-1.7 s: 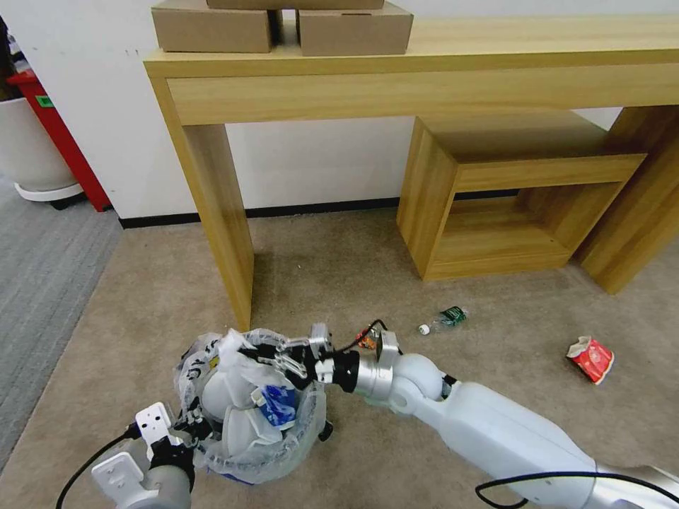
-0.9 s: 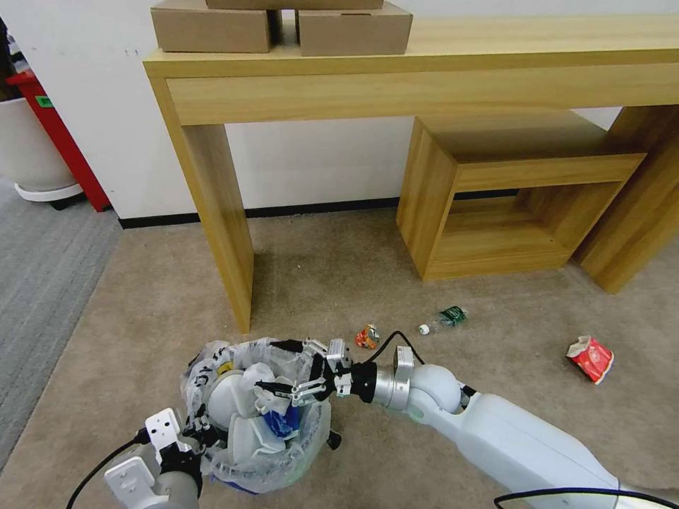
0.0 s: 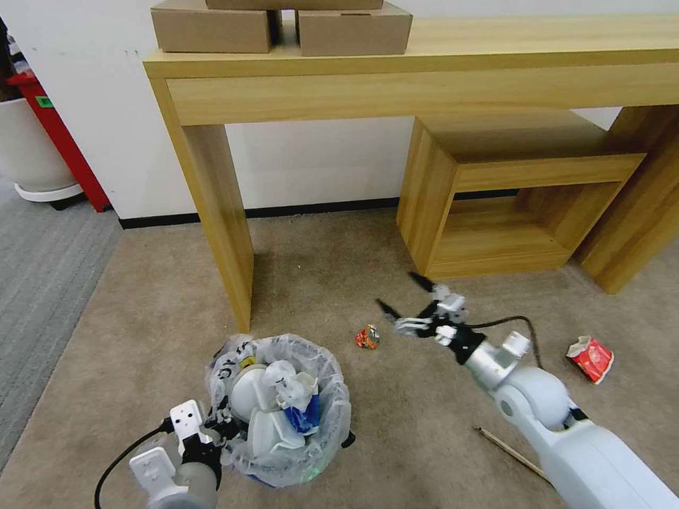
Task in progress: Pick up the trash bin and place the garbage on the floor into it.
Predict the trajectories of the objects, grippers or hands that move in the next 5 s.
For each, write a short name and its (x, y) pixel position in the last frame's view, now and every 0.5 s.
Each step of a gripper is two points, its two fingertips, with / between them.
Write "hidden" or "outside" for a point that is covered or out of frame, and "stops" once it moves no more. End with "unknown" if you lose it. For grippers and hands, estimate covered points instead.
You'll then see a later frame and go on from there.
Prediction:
trash bin with plastic liner: (279, 411) (273, 394) (256, 378) (253, 374) (252, 376) (251, 378) (252, 380) (255, 384) (258, 386) (260, 387) (262, 389)
crumpled white wrapper: (285, 383) (279, 370) (264, 356) (262, 354) (261, 355) (259, 356) (260, 358) (263, 363) (266, 365) (268, 366) (271, 368)
robot's left gripper: (227, 400)/(227, 400) (225, 387)/(225, 387) (201, 365)/(201, 365) (203, 366)/(203, 366) (198, 366)/(198, 366) (197, 366)/(197, 366) (204, 373)/(205, 373) (206, 378)/(206, 377) (207, 375)/(207, 375) (212, 377)/(212, 377) (214, 378)/(214, 378)
robot's right gripper: (418, 273)/(384, 299) (482, 282)/(441, 298) (476, 295)/(440, 309) (447, 299)/(417, 315) (392, 305)/(367, 326) (381, 300)/(354, 317) (394, 321)/(365, 333) (384, 323)/(356, 335) (382, 325)/(355, 337) (378, 331)/(350, 343) (374, 332)/(355, 339)

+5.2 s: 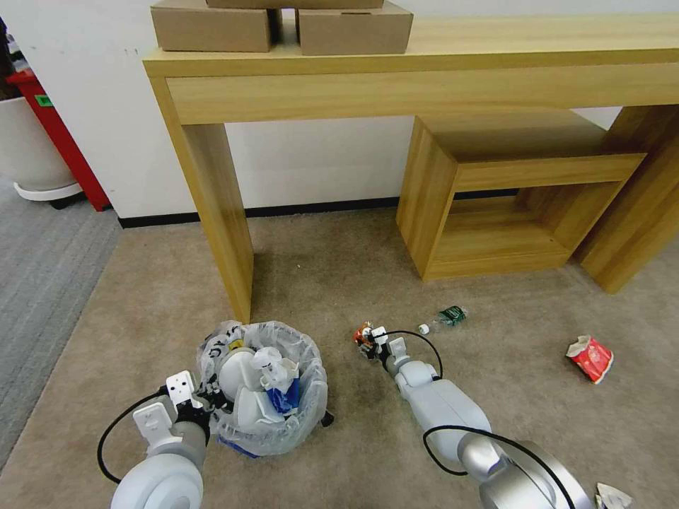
trash bin with plastic liner: (263, 389) (263, 390) (265, 384) (266, 387) (267, 393) (275, 397) (286, 400) (297, 402) (310, 401) (323, 401) (324, 397)
crumpled white wrapper: (272, 368) (272, 369) (273, 363) (272, 366) (272, 371) (281, 376) (294, 381) (306, 385) (320, 384) (334, 384) (335, 380)
orange snack wrapper: (365, 335) (369, 327) (366, 282) (335, 309) (298, 354) (299, 381) (308, 404) (319, 422) (331, 422) (343, 422) (346, 418)
robot's left gripper: (215, 378)/(215, 378) (215, 379)/(215, 379) (213, 373)/(213, 373) (218, 374)/(218, 374) (217, 384)/(218, 384) (219, 392)/(219, 392) (230, 391)/(230, 391) (247, 388)/(248, 388) (265, 384)/(265, 384) (274, 383)/(274, 382) (272, 378)/(272, 378)
robot's right gripper: (374, 332)/(359, 338) (379, 321)/(364, 327) (372, 267)/(358, 277) (344, 301)/(336, 322) (300, 346)/(293, 370) (305, 346)/(295, 388) (366, 288)/(342, 322) (523, 276)/(486, 299) (600, 319)/(556, 340) (558, 379)/(531, 412) (535, 415)/(518, 455)

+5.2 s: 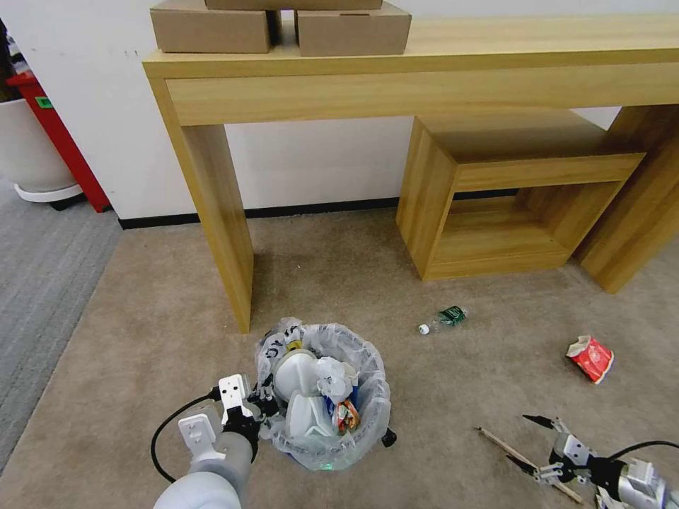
trash bin with plastic liner: (324, 396) (321, 397) (321, 404) (321, 408) (320, 410) (319, 412) (319, 414) (319, 417) (318, 420) (318, 424) (316, 428)
crumpled white wrapper: (334, 379) (332, 380) (332, 387) (331, 391) (330, 393) (329, 394) (329, 397) (330, 400) (329, 403) (328, 406) (327, 410)
orange snack wrapper: (346, 417) (344, 418) (343, 425) (342, 429) (341, 431) (340, 433) (340, 436) (341, 439) (338, 442) (338, 446) (337, 449)
robot's left gripper: (271, 378)/(271, 378) (269, 381)/(269, 381) (269, 387)/(269, 387) (267, 391)/(267, 391) (267, 393)/(268, 393) (267, 393)/(268, 393) (266, 396)/(267, 396) (268, 399)/(268, 399) (268, 402)/(268, 402) (267, 405)/(267, 405) (265, 410)/(266, 410)
robot's right gripper: (527, 417)/(510, 457) (511, 420)/(494, 459) (509, 421)/(492, 457) (517, 423)/(497, 454) (514, 424)/(492, 452) (512, 427)/(490, 455) (509, 432)/(487, 461) (517, 437)/(496, 467) (512, 438)/(491, 466) (504, 439)/(485, 464) (492, 436)/(484, 445)

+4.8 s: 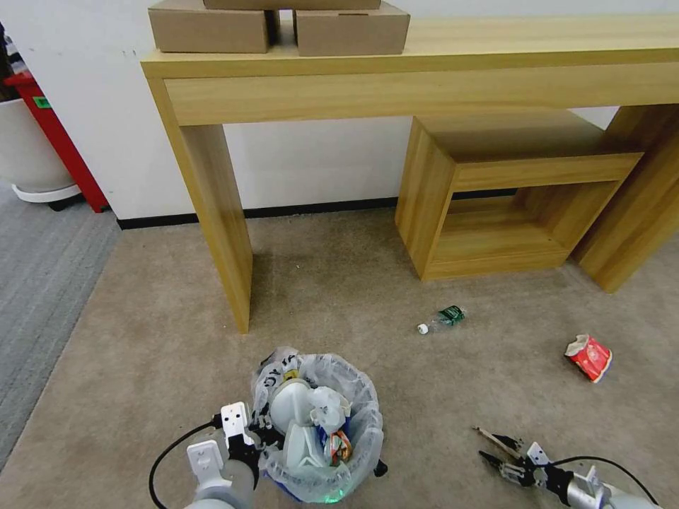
trash bin with plastic liner: (317, 426) (315, 431) (316, 428) (315, 422) (308, 401) (311, 400) (313, 407) (308, 411) (307, 416) (307, 420) (302, 415)
crumpled white wrapper: (328, 408) (326, 412) (327, 410) (326, 404) (319, 383) (321, 381) (321, 388) (315, 393) (308, 396) (304, 400) (299, 394)
orange snack wrapper: (338, 448) (335, 452) (337, 449) (337, 442) (332, 421) (335, 419) (337, 424) (333, 427) (332, 432) (332, 436) (328, 432)
wooden stick: (528, 464) (522, 471) (523, 457) (515, 404) (465, 325) (378, 328) (298, 352) (288, 364) (293, 382) (297, 392) (293, 388)
robot's left gripper: (267, 408)/(267, 408) (264, 412)/(264, 412) (266, 410)/(266, 410) (266, 406)/(266, 406) (255, 386)/(256, 386) (258, 386)/(258, 386) (261, 392)/(261, 392) (257, 398)/(257, 398) (256, 401)/(257, 401) (254, 406)/(255, 406) (250, 404)/(251, 403)
robot's right gripper: (496, 438)/(484, 453) (487, 433)/(486, 434) (488, 425)/(488, 425) (485, 358)/(485, 358) (454, 285)/(454, 285) (325, 303)/(325, 303) (266, 313)/(266, 313) (239, 329)/(239, 330) (266, 329)/(261, 341) (289, 288)/(273, 320) (408, 212)/(379, 238)

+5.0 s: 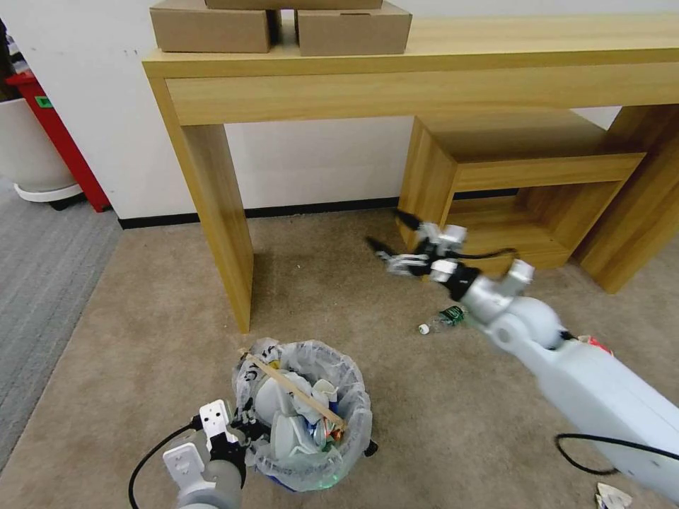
trash bin with plastic liner: (302, 415) (298, 418) (297, 406) (297, 400) (302, 403) (303, 407) (306, 412) (307, 415) (307, 418) (308, 421) (308, 426)
crumpled white wrapper: (299, 394) (296, 398) (294, 386) (295, 380) (299, 384) (299, 388) (303, 393) (304, 395) (304, 398) (304, 401) (304, 406)
orange snack wrapper: (328, 432) (323, 436) (320, 424) (321, 418) (325, 421) (326, 425) (329, 430) (330, 433) (330, 436) (330, 439) (330, 443)
wooden stick: (293, 388) (290, 389) (287, 379) (287, 374) (292, 378) (293, 382) (296, 385) (297, 388) (298, 391) (298, 395) (298, 399)
robot's left gripper: (250, 404)/(251, 403) (246, 401)/(246, 401) (244, 383)/(244, 383) (243, 381)/(243, 381) (251, 385)/(251, 385) (250, 389)/(250, 389) (254, 393)/(254, 393) (253, 394)/(253, 394) (254, 398)/(254, 398) (258, 405)/(258, 405) (257, 408)/(257, 408)
robot's right gripper: (408, 212)/(379, 238) (497, 271)/(455, 284) (528, 293)/(482, 302) (574, 310)/(522, 311) (594, 338)/(539, 335) (586, 343)/(531, 340) (591, 344)/(535, 341) (604, 340)/(544, 334) (579, 329)/(521, 327) (555, 328)/(501, 329) (549, 322)/(496, 326)

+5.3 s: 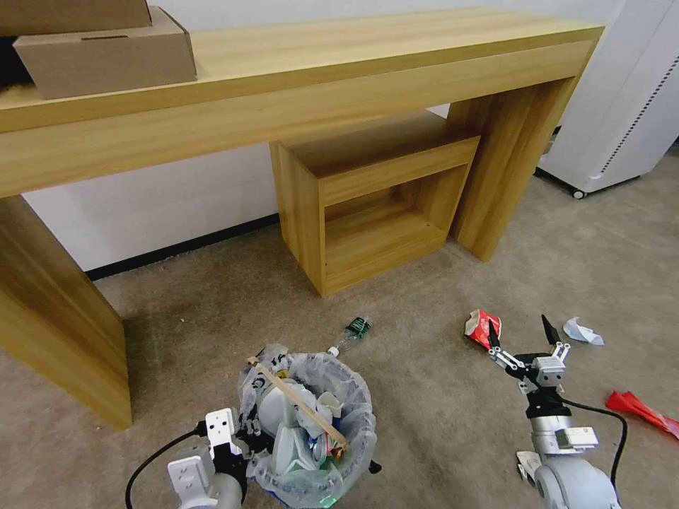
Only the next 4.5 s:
crumpled white wrapper: (303, 408) (302, 410) (301, 412) (299, 412) (295, 409) (292, 409) (292, 412) (291, 414) (292, 417) (295, 420)
orange snack wrapper: (330, 445) (329, 448) (327, 450) (325, 450) (321, 447) (318, 447) (318, 450) (318, 452) (319, 456) (321, 459)
wooden stick: (298, 401) (298, 403) (297, 404) (295, 405) (290, 402) (287, 402) (287, 404) (287, 407) (288, 411) (291, 414)
robot's left gripper: (254, 410)/(255, 410) (253, 414)/(253, 413) (252, 411)/(252, 411) (251, 412)/(252, 412) (246, 409)/(246, 409) (242, 410)/(243, 410) (243, 416)/(244, 415) (243, 418)/(243, 418) (243, 420)/(243, 420) (246, 423)/(247, 422)
robot's right gripper: (545, 318)/(491, 322) (538, 318)/(486, 324) (535, 319)/(484, 323) (549, 317)/(495, 319) (547, 310)/(493, 308) (536, 299)/(484, 299) (529, 296)/(477, 299) (528, 295)/(476, 299) (518, 299)/(467, 304) (518, 298)/(467, 304)

